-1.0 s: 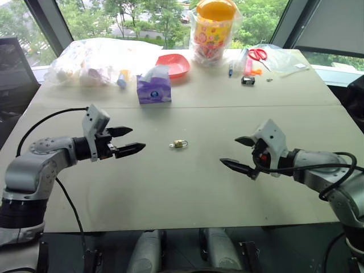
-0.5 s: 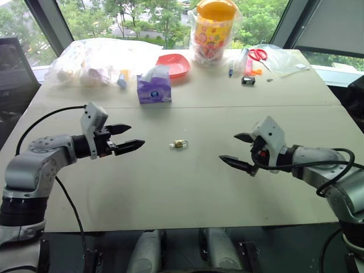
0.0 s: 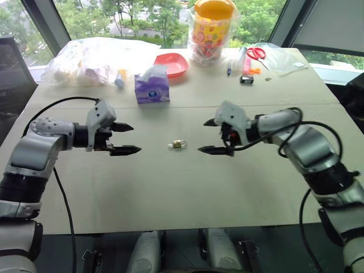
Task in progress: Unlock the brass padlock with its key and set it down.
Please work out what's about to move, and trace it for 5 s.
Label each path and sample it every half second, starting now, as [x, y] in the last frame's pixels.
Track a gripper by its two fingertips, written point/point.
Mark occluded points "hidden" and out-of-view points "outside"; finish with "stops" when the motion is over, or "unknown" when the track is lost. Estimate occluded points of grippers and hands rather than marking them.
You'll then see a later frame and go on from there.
brass padlock: [179, 144] [179, 144] [174, 143] [198, 123] [199, 109] [199, 107] [199, 109] [199, 112] [199, 116] [199, 116] [198, 111]
small silver key: [171, 146] [170, 146] [166, 146] [189, 124] [188, 110] [188, 107] [188, 108] [188, 111] [188, 115] [189, 115] [188, 110]
left gripper: [134, 129]/[142, 149] [147, 138]/[156, 159] [145, 138]/[156, 158] [152, 114]/[164, 127] [179, 106]/[184, 113] [190, 106]/[192, 111] [191, 107]/[192, 110] [191, 109]/[192, 112] [190, 114]/[192, 116] [191, 114]/[193, 117] [192, 106]/[195, 114]
right gripper: [203, 125]/[197, 149] [181, 130]/[181, 152] [171, 139]/[170, 150] [192, 120]/[192, 125] [196, 105]/[195, 114] [196, 102]/[195, 112] [195, 104]/[194, 114] [196, 107]/[194, 116] [196, 110]/[195, 120] [196, 111]/[194, 121] [196, 107]/[194, 117]

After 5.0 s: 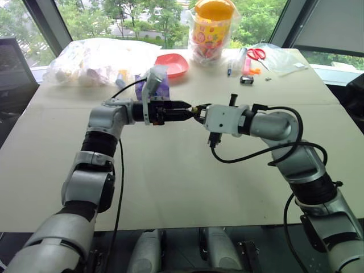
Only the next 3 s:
brass padlock: [198, 111] [196, 111] [194, 111] [196, 110] [199, 116] [203, 118] [216, 135]
left gripper: [192, 106]/[195, 114] [192, 107]/[194, 114] [192, 108]/[194, 113] [196, 107]/[196, 111] [200, 114]/[200, 119] [203, 113]/[203, 117] [217, 131]/[217, 134]
right gripper: [196, 107]/[194, 117] [207, 103]/[201, 115] [218, 100]/[209, 112] [210, 104]/[206, 108] [205, 112]/[203, 115] [208, 117]/[206, 119] [235, 137]/[233, 139]

